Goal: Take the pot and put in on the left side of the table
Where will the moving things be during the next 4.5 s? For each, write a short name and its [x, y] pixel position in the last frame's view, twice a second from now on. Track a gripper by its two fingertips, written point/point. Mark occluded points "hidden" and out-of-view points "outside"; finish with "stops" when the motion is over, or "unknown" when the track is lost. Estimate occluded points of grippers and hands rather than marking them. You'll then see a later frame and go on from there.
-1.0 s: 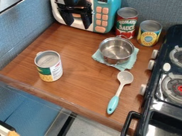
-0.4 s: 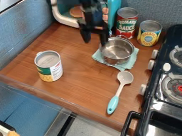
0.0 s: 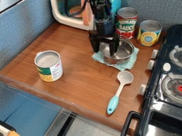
small silver pot: [117, 51] [118, 52] [118, 53] [118, 53] [118, 54] [119, 54] [122, 55] [110, 50] [87, 42] [65, 35]
light teal cloth: [116, 54] [117, 54] [118, 55] [118, 55] [118, 55] [119, 55] stops
black robot gripper: [96, 52]/[112, 56] [99, 53]/[106, 55] [100, 52]/[106, 55] [99, 50]/[110, 54] [99, 48]/[114, 53] [101, 48]/[113, 52] [103, 49]/[109, 51] [91, 45]/[95, 46] [69, 37]/[73, 38] [48, 30]/[51, 31]

